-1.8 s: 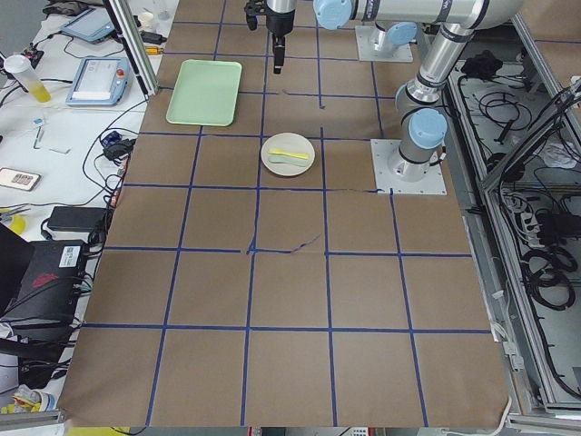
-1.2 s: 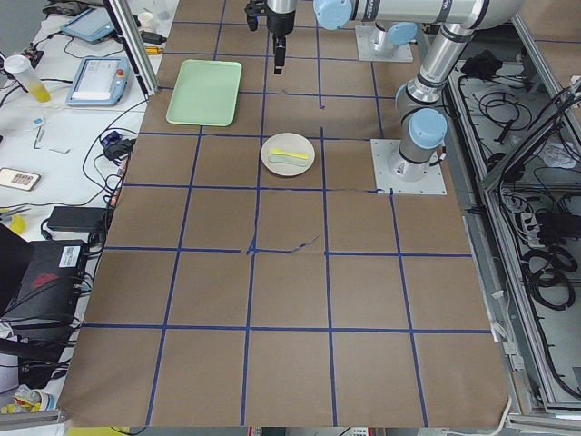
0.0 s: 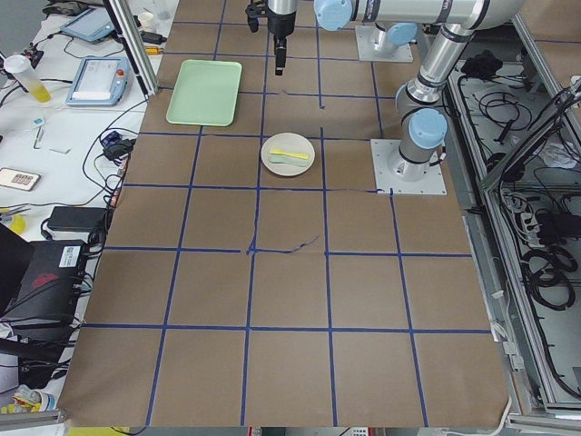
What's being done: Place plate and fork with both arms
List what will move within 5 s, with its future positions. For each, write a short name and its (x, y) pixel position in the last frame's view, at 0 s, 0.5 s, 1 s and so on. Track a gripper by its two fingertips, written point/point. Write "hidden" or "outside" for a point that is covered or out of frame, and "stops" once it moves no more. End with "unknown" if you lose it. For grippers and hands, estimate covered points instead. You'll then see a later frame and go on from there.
white round plate: (288, 154) (288, 154) (288, 154) (288, 154) (288, 154) (288, 154) (288, 154) (288, 154) (285, 153) (281, 151) (277, 149)
yellow plastic fork: (289, 154) (289, 154) (289, 154) (289, 154) (289, 154) (289, 154) (289, 154) (289, 154) (286, 152) (282, 150) (278, 148)
pale green spoon: (288, 161) (288, 161) (288, 161) (288, 161) (288, 161) (288, 161) (288, 161) (288, 161) (285, 159) (281, 157) (277, 155)
robot's left gripper: (278, 76)/(277, 57) (278, 76)/(277, 57) (278, 76)/(277, 57) (278, 76)/(277, 57) (277, 82)/(276, 64) (282, 131)/(282, 110) (280, 168)/(280, 148) (286, 182)/(287, 166) (289, 182)/(289, 171) (287, 175)/(287, 174) (278, 168)/(278, 167)

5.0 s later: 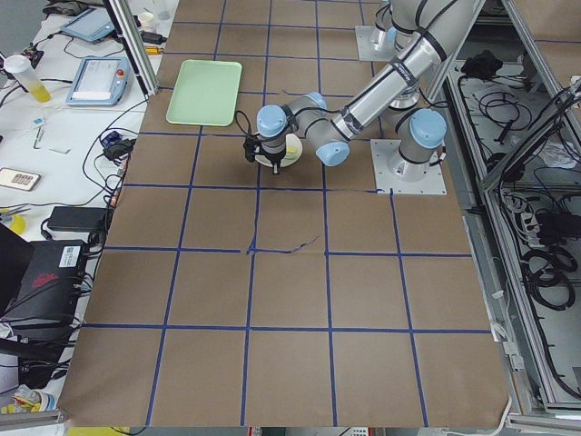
white round plate: (277, 149) (257, 128) (233, 110) (208, 93) (196, 85) (199, 86) stops
yellow plastic fork: (278, 148) (258, 125) hidden hidden hidden hidden hidden (204, 89) stops
pale green spoon: (277, 154) (257, 132) hidden hidden hidden hidden hidden (204, 94) stops
robot's left gripper: (277, 167)/(277, 166) (262, 148)/(262, 147) (233, 125)/(233, 124) (208, 110)/(208, 109) (199, 105)/(199, 104) (201, 105)/(201, 104) (201, 107)/(201, 103) (201, 109)/(202, 93) (221, 110)/(223, 91) (249, 85)/(249, 66) (266, 68)/(266, 50)

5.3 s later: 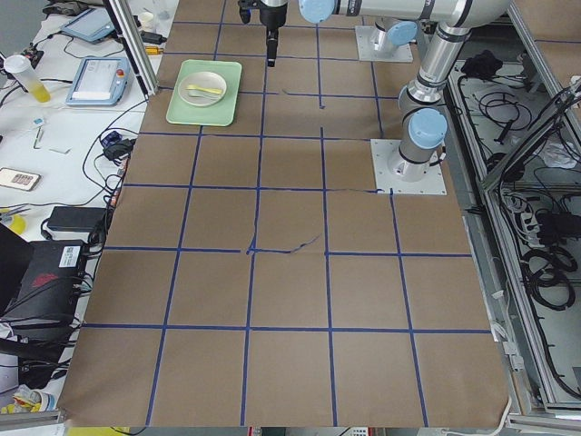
yellow plastic fork: (204, 89) (204, 89) (204, 89) (204, 89) (204, 89) (204, 89) (204, 89) (204, 88) (203, 87) (202, 78) (203, 65)
robot's right gripper: outside (260, 9)/outside (228, 45)/(230, 31) (211, 72)/(216, 58) (211, 85)/(216, 73) (212, 92)/(216, 81) (213, 94)/(215, 85) (213, 95)/(215, 88) (214, 92)/(215, 88) (212, 81)/(212, 77) (214, 66)/(214, 62)

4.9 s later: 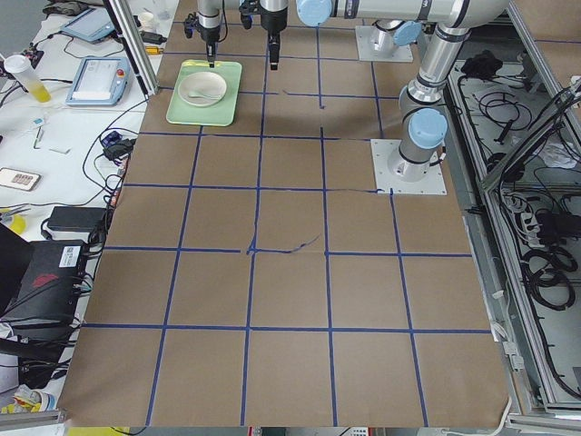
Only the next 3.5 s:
yellow plastic fork: (202, 64) (207, 66) (212, 68) stops
robot's right gripper: (213, 67)/(213, 63) (220, 67)/(220, 64) (222, 70)/(222, 66) (224, 68)/(224, 55) (234, 37)/(235, 24) (260, 2)/outside outside outside

